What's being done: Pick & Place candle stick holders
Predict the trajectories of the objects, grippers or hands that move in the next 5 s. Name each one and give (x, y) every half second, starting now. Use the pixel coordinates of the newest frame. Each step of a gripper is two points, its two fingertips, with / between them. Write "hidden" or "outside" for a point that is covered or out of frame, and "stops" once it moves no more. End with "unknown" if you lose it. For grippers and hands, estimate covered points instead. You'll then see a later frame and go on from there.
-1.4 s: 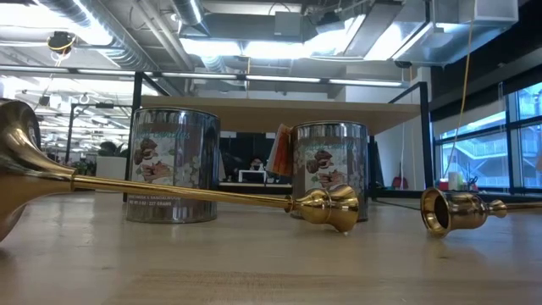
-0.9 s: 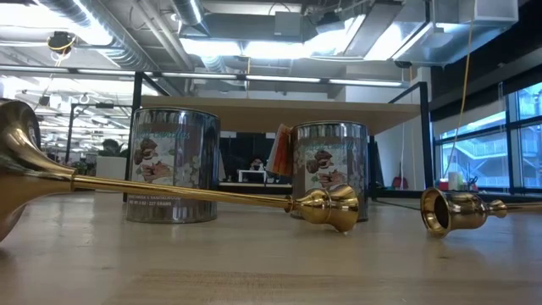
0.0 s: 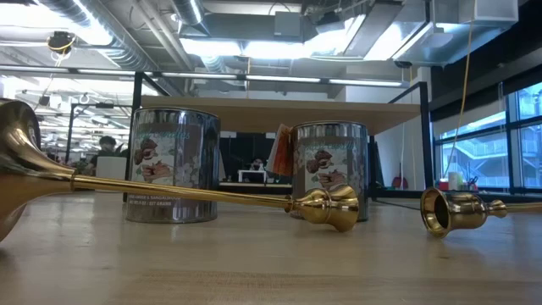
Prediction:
silver candle tin with tag: hidden hidden hidden hidden hidden hidden hidden (350, 17) (310, 50) (322, 77) (330, 89)
robot's right gripper: outside outside outside outside outside outside outside outside/(329, 21) (293, 54)/(313, 71) (308, 84)/(321, 95) (321, 104)/(332, 111)

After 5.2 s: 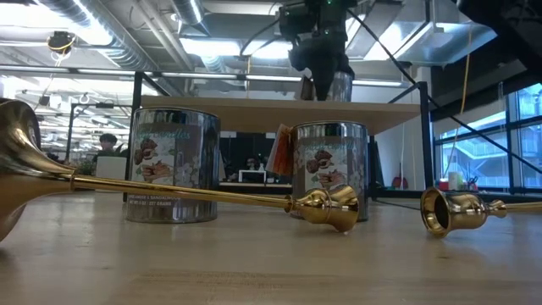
silver candle tin with tag: (331, 91) (330, 91) (330, 91) (330, 91) (330, 91) (338, 90) (346, 89) stops
robot's right gripper: (320, 103)/(332, 111) (322, 94)/(333, 104) (323, 56)/(335, 72) (285, 27)/(297, 45) (291, 64)/(292, 64) (298, 92)/(298, 93) (319, 97)/(319, 97) (295, 57)/(296, 57) (309, 19)/(309, 19) outside outside

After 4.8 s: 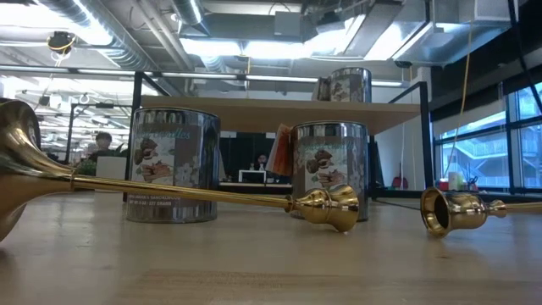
robot's left gripper: outside outside outside outside outside (255, 12)/(254, 11) (226, 19)/(226, 18) outside outside outside outside
robot's right gripper: outside outside outside outside (415, 23)/(414, 24) (365, 49)/(362, 59) (361, 15)/(354, 57) (328, 68)/(339, 93) (323, 92)/(358, 112) (327, 75)/(367, 108) (322, 108)/(349, 128)

